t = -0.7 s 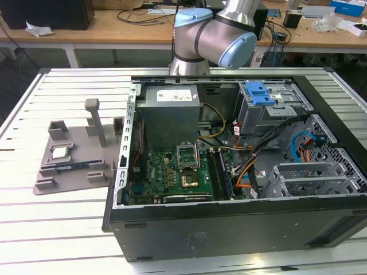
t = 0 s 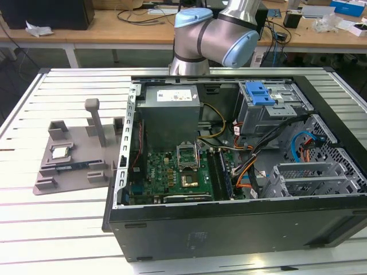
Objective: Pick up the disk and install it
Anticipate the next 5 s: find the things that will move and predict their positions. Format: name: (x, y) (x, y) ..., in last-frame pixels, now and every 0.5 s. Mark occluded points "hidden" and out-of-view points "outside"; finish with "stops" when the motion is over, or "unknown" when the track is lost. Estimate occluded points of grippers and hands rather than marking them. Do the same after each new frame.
hard disk in blue caddy: hidden hidden hidden (205, 4) (214, 7) (222, 9) (230, 12) (232, 15) (234, 18) (236, 21) (239, 23)

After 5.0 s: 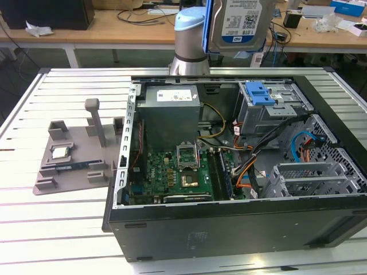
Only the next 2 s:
hard disk in blue caddy: (239, 23) (242, 26) (245, 29) (247, 32) (250, 35)

